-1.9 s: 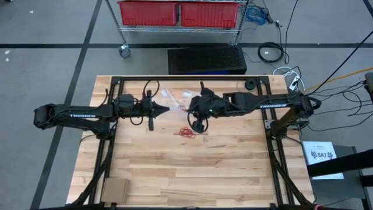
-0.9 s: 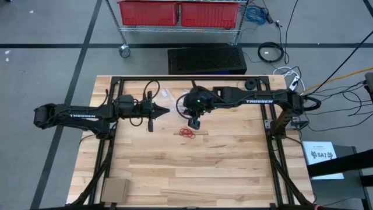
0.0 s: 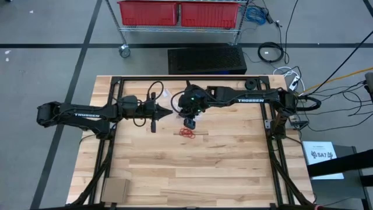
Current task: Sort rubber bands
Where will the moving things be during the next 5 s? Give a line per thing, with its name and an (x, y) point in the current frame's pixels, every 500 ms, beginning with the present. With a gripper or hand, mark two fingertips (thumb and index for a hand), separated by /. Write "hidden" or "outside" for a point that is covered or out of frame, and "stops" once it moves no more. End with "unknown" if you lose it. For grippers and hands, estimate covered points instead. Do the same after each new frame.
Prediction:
clear zip bag: (179, 117) (178, 116) (174, 108) (171, 105) (171, 105) (171, 106) (171, 106) (172, 108) (173, 110) (174, 113) (175, 113)
red rubber band: hidden (178, 124) (175, 113) (173, 109) (173, 110) (173, 110) (173, 111) (173, 113) (174, 116) (175, 118) (176, 118)
bunch of red rubber bands: (187, 133) (187, 133) (187, 133) (187, 133) hidden hidden hidden hidden hidden (179, 107) (179, 107)
robot's left gripper: (173, 112)/(173, 112) (172, 108)/(172, 108) (168, 100)/(168, 100) (164, 98)/(164, 98) (164, 98)/(164, 98) (164, 98)/(164, 98) (164, 99)/(164, 99) (164, 99)/(164, 99) (165, 103)/(165, 103) (167, 107)/(167, 107) (167, 106)/(167, 106)
robot's right gripper: (179, 116)/(179, 115) (183, 116)/(184, 111) (194, 130)/(195, 126) (189, 128)/(191, 123) (185, 128)/(187, 125) (181, 128)/(181, 128) (175, 127)/(175, 127) (174, 117)/(174, 117) (174, 103)/(174, 103) (176, 93)/(176, 93) (176, 93)/(176, 93)

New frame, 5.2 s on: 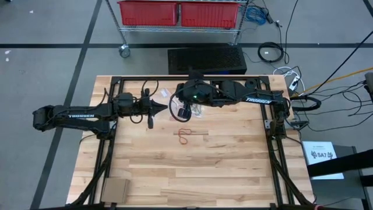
clear zip bag: (175, 113) (174, 112) (175, 113) (175, 113) (175, 113) (175, 113) (174, 110) (170, 109) (168, 110) stops
red rubber band: (176, 118) (176, 118) (176, 119) (176, 120) (176, 120) (176, 120) (175, 117) (171, 115) (170, 115) stops
bunch of red rubber bands: (179, 107) (177, 107) hidden hidden hidden (177, 119) (176, 116) (174, 114) stops
robot's left gripper: (168, 106)/(168, 106) (168, 106)/(168, 106) (168, 106)/(168, 106) (168, 108)/(168, 108) (169, 108)/(169, 108) (168, 106)/(168, 106) (167, 102)/(167, 102) (163, 102)/(163, 102) (156, 103)/(156, 103) (156, 105)/(156, 105) (156, 106)/(156, 106)
robot's right gripper: (177, 93)/(177, 93) (178, 100)/(178, 100) (178, 108)/(178, 108) (179, 105)/(179, 105) (176, 113)/(176, 111) (180, 113)/(181, 106) (196, 122)/(196, 121) (188, 140)/(188, 139) (182, 132)/(183, 130) (177, 137)/(183, 129) (183, 133)/(186, 128)

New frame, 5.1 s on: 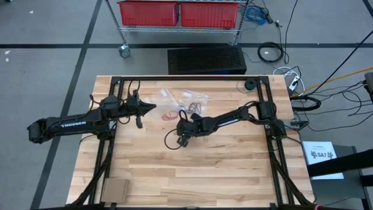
human hand: outside outside outside outside outside outside outside outside (31, 36)/(36, 37) (21, 90)/(25, 87) (13, 131)/(17, 124)
robot's right gripper: (185, 132)/(186, 129) (182, 131)/(182, 131) (170, 119)/(170, 119) (170, 110)/(170, 110) (169, 112)/(169, 112) (171, 105)/(171, 105) (170, 112)/(170, 112) (170, 111)/(170, 108) (168, 115)/(169, 109) (166, 119)/(166, 115) (167, 116)/(167, 113)

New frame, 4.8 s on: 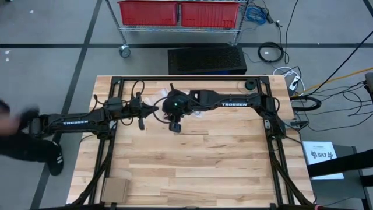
clear zip bag: (167, 114) (167, 114) (167, 116) (166, 130) (166, 135) (164, 140) (164, 140) (163, 139) (181, 132) (186, 147) (185, 151)
red rubber band: (169, 120) (169, 120) (170, 121) (170, 133) (172, 135) (172, 136) (171, 136) (171, 136) (189, 134) (193, 147) (193, 150)
bunch of red rubber bands: hidden (171, 119) (171, 120) (171, 132) (173, 134) (172, 135) (172, 135) (172, 135) (189, 134) (194, 147) (194, 150)
red rubber band: hidden (170, 120) (171, 121) (170, 133) (173, 135) (172, 137) (172, 137) (172, 137) (189, 135) (193, 148) (193, 151)
robot's left gripper: (159, 108)/(159, 108) (159, 108)/(159, 108) (159, 109)/(159, 109) (162, 125)/(162, 125) (165, 126)/(165, 132) (167, 122)/(166, 128) (163, 119)/(163, 122) (158, 117)/(158, 117) (153, 114)/(153, 114) stops
robot's right gripper: (165, 117)/(165, 115) (178, 121)/(178, 121) (188, 140)/(188, 140) (192, 145)/(192, 145) (193, 148)/(193, 148) (191, 139)/(191, 139) (174, 141)/(174, 140) (166, 128)/(166, 128) (191, 127)/(191, 127) (184, 138)/(184, 138) (179, 138)/(179, 138)

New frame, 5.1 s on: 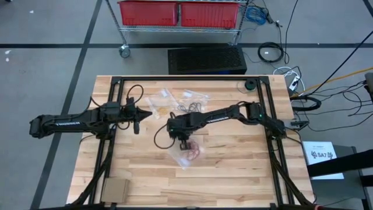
clear zip bag: (185, 151) (188, 150) (192, 149) (195, 148) (195, 148) (192, 136) (186, 116) (184, 114) (181, 112) stops
red rubber band: (192, 151) (194, 152) (196, 154) (198, 155) (198, 155) (198, 155) hidden hidden (183, 118) stops
bunch of red rubber bands: (194, 150) (195, 151) (197, 153) (199, 155) (200, 155) (200, 155) hidden hidden (184, 118) stops
red rubber band: (193, 151) (195, 152) (196, 154) (198, 155) (198, 155) (199, 155) hidden hidden (183, 118) stops
robot's left gripper: (153, 114)/(153, 114) (153, 113)/(153, 113) (152, 113)/(152, 113) (153, 117)/(153, 118) (153, 117)/(153, 119) (153, 115)/(153, 118) (154, 112)/(154, 115) (163, 114)/(163, 120) (167, 107)/(168, 114) (168, 107)/(168, 112) (168, 111)/(168, 111)
robot's right gripper: (180, 136)/(180, 136) (207, 132)/(207, 132) (190, 134)/(190, 134) (185, 138)/(186, 133) (184, 138)/(184, 136) (181, 128)/(181, 128) (185, 109)/(185, 109) (189, 100)/(189, 100) (187, 104)/(187, 104) (186, 107)/(186, 107) (195, 110)/(195, 110)

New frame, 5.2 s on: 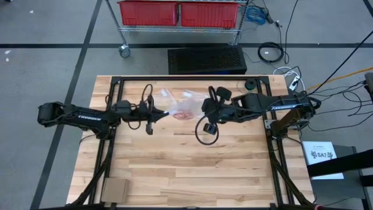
clear zip bag: (184, 110) (180, 117) (178, 120) (178, 120) (178, 120) (178, 120) (177, 120) (177, 120) (176, 125) (176, 135) (177, 141)
red rubber band: (182, 115) (177, 121) hidden hidden hidden hidden (174, 124) (173, 124) (173, 128) (173, 138) (174, 145)
bunch of red rubber bands: (184, 114) (178, 121) hidden hidden hidden hidden (174, 124) (174, 124) (173, 128) (173, 138) (174, 145)
red rubber band: (182, 115) (177, 121) hidden hidden hidden hidden (174, 124) (173, 124) (173, 128) (173, 138) (174, 145)
robot's left gripper: (169, 113)/(169, 114) (169, 120)/(169, 120) (169, 122)/(169, 122) (169, 121)/(169, 121) (169, 121)/(169, 121) (169, 121)/(169, 121) (166, 119)/(166, 119) (165, 119)/(165, 119) (165, 120)/(165, 120) (165, 133)/(165, 133) (170, 129)/(170, 133)
robot's right gripper: (204, 109)/(204, 109) (181, 119)/(181, 115) (167, 122)/(167, 118) (167, 119)/(167, 117) (167, 119)/(167, 118) (170, 118)/(170, 118) (184, 114)/(184, 114) (192, 114)/(192, 114) (199, 116)/(199, 116) (205, 131)/(205, 131) (205, 136)/(205, 136)

